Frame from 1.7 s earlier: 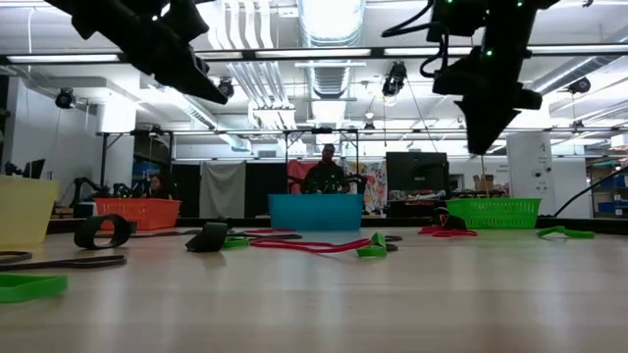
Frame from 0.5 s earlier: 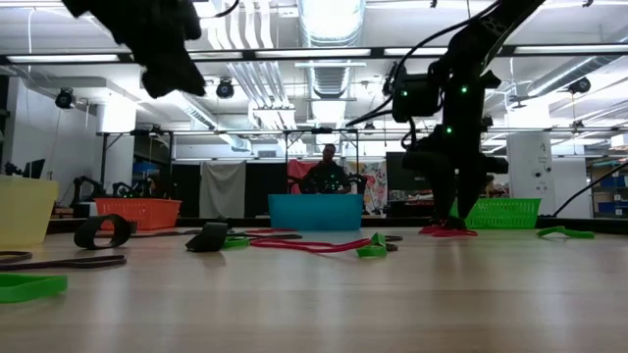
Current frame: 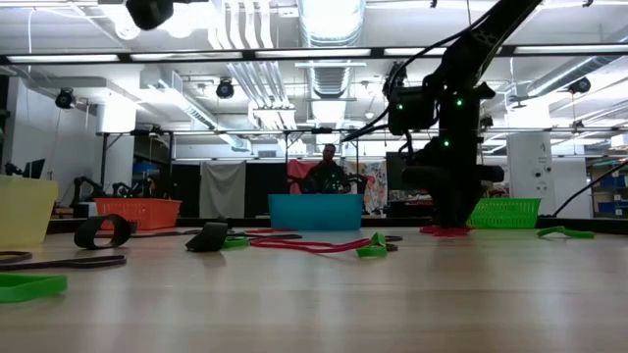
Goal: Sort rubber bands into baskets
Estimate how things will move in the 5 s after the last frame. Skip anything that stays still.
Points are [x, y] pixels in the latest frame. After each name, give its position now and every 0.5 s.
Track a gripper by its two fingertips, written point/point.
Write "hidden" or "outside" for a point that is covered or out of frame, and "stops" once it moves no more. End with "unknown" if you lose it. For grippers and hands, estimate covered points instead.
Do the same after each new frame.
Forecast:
wide black rubber band: [450, 222] [468, 204] [475, 181] [400, 157] [443, 182] [416, 186] [434, 204] [435, 227] [438, 232] [424, 199] [328, 133]
red rubber band: [450, 232] [458, 227] [462, 218] [416, 196] [426, 215] [418, 225] [424, 227] [429, 237] stops
red rubber band: [443, 230] [447, 229] [456, 228] stops
robot's left gripper: outside outside [175, 16]/[173, 7] [179, 13]/[177, 4] [180, 20]/[177, 12] [191, 11]/[187, 3] [190, 12]/[187, 4] [188, 16]/[184, 8] [191, 14]/[187, 7] [191, 15]/[187, 8] [195, 28]/[192, 21]
robot's right gripper: [448, 230]/[458, 227] [465, 211]/[465, 211] [476, 178]/[477, 178] [390, 156]/[391, 156] [456, 192]/[456, 191] [399, 179]/[399, 179] [440, 208]/[441, 209] [434, 200]/[440, 200] [437, 237]/[443, 235] [421, 197]/[422, 197] [331, 135]/[331, 135]

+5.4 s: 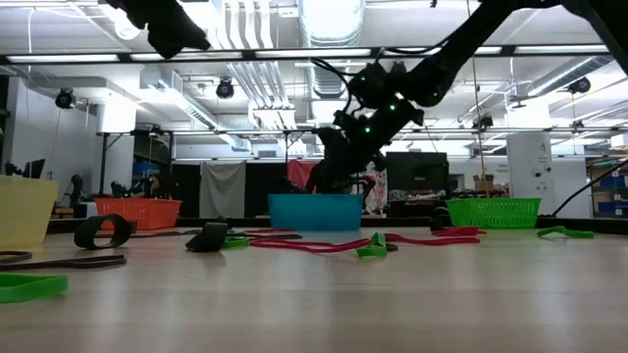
red rubber band: [270, 230] [270, 230] [270, 230] [270, 230] [270, 230] [270, 230] [270, 230] [269, 230] [266, 230] [263, 229] [248, 209]
robot's left gripper: [206, 46]/[203, 40] [212, 85]/[210, 79] [258, 151]/[258, 150] [264, 203]/[266, 206] [258, 231]/[259, 236] [258, 234]/[258, 234] [256, 174]/[256, 174] [253, 186]/[254, 186] [256, 224]/[260, 229] [256, 236]/[256, 236] [248, 195]/[248, 195]
robot's right gripper: [327, 177]/[329, 177] [332, 163]/[341, 164] [366, 122]/[372, 124] [369, 118]/[375, 121] [368, 122]/[375, 126] [368, 122]/[375, 126] [368, 121]/[375, 125] [370, 130]/[377, 134] [368, 130]/[376, 134] [369, 131]/[376, 135] [376, 145]/[383, 148]

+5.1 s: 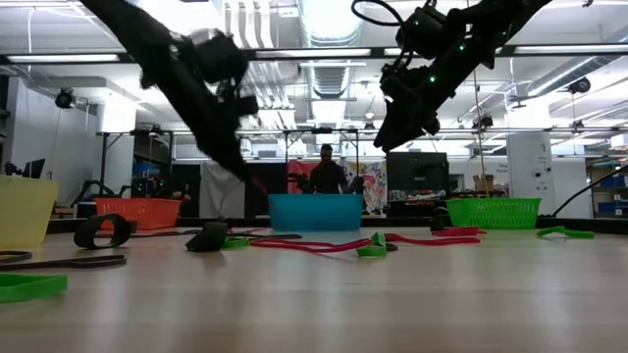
red rubber band: [244, 204] [154, 124] [61, 90] [5, 110] hidden hidden hidden hidden hidden hidden hidden
robot's left gripper: [250, 177]/[250, 177] [183, 43]/[183, 43] [49, 11]/[49, 11] outside [4, 120]/outside [190, 78]/[184, 70] [251, 117]/[245, 115] [236, 134]/[229, 131] [218, 102]/[212, 101] [218, 96]/[213, 95] [221, 93]/[216, 93]
robot's right gripper: [376, 144]/[383, 148] [373, 142]/[380, 145] [372, 141]/[379, 144] [370, 139]/[376, 142] [370, 138]/[376, 142] [381, 141]/[383, 148] [463, 178]/[470, 181] [485, 182]/[496, 183] [467, 182]/[481, 183] [556, 192]/[565, 187] [592, 223]/[593, 217]

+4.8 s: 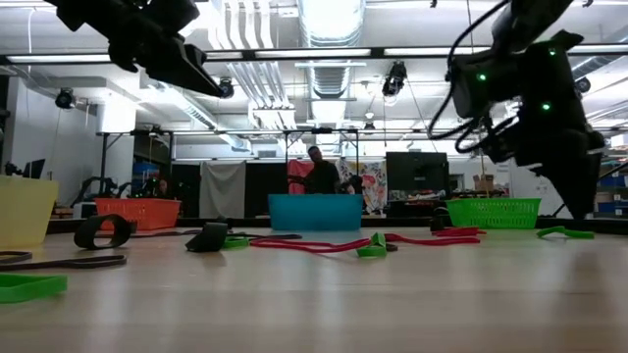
green rubber band: [565, 232] [565, 232] [563, 233] [507, 215] [442, 179] [372, 132] [313, 96] [302, 103] [292, 111] [232, 133] [170, 156]
robot's left gripper: [219, 93]/[214, 92] [224, 89]/[219, 89] [223, 91]/[219, 91] [224, 89]/[219, 88] [248, 70]/[242, 65] [291, 80]/[285, 73] [306, 111]/[304, 102] [305, 114]/[304, 110] [300, 121]/[300, 121] [223, 150]/[223, 150] [155, 162]/[155, 162]
robot's right gripper: [587, 216]/[591, 210] [570, 224]/[571, 216] [563, 247]/[563, 242] [533, 222]/[533, 221] [388, 136]/[388, 136] [338, 98]/[338, 99] [310, 74]/[310, 75] [293, 78]/[293, 78] [294, 84]/[296, 89] [300, 99]/[308, 111] [305, 118]/[313, 129]

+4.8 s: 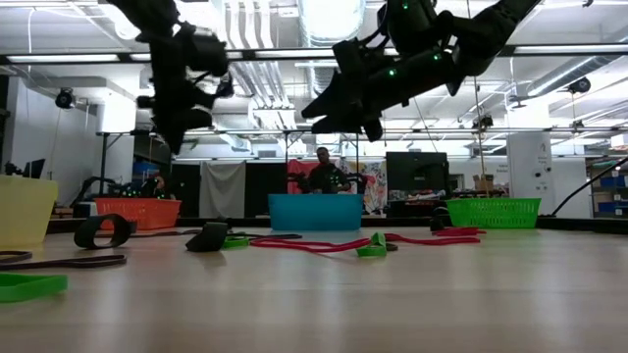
red rubber band: [459, 230] [459, 230] [459, 230] [459, 230] [459, 230] [459, 230] [459, 230] [459, 230] [459, 230] [440, 209] [332, 183]
green rubber band: [177, 150] [160, 165] [155, 180] hidden hidden hidden hidden hidden hidden hidden hidden
robot's left gripper: [171, 155]/[171, 155] [152, 163]/[152, 163] [142, 177]/[142, 177] [135, 182]/[142, 187] [192, 143]/[200, 146] [238, 104]/[237, 98] [229, 76]/[223, 68] [229, 87]/[223, 80] [234, 81]/[229, 73] [244, 77]/[239, 68] [281, 72]/[274, 59]
robot's right gripper: [304, 115]/[312, 126] [305, 119]/[314, 130] [307, 123]/[315, 134] [308, 127]/[317, 137] [344, 157]/[353, 166] [441, 195]/[454, 195] [450, 202]/[462, 202] [456, 223]/[467, 220] [457, 235]/[461, 233] [434, 190]/[434, 190] [351, 122]/[351, 122]

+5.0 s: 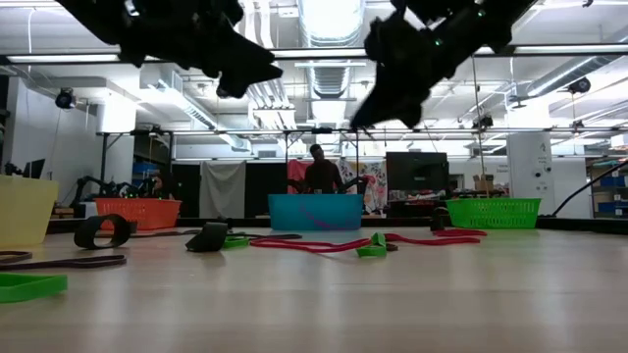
red rubber band: [332, 183] [329, 135] [316, 129] [284, 145] [201, 152] [85, 149] [16, 147] hidden hidden hidden hidden
robot's left gripper: [281, 72]/[274, 59] [314, 96]/[307, 83] [314, 98]/[313, 96] [305, 93]/[305, 93] [195, 55]/[195, 55] [25, 69]/[25, 69] outside outside [81, 128]/[80, 119] [180, 92]/[169, 86] [194, 100]/[180, 94]
robot's right gripper: [351, 122]/[351, 122] [308, 77]/[308, 77] [307, 71]/[307, 71] [307, 71]/[309, 76] [315, 86]/[320, 93] [317, 91]/[321, 97] [326, 112]/[331, 118] [327, 113]/[332, 119] [333, 121]/[339, 128] [421, 167]/[429, 171] [538, 160]/[544, 165]

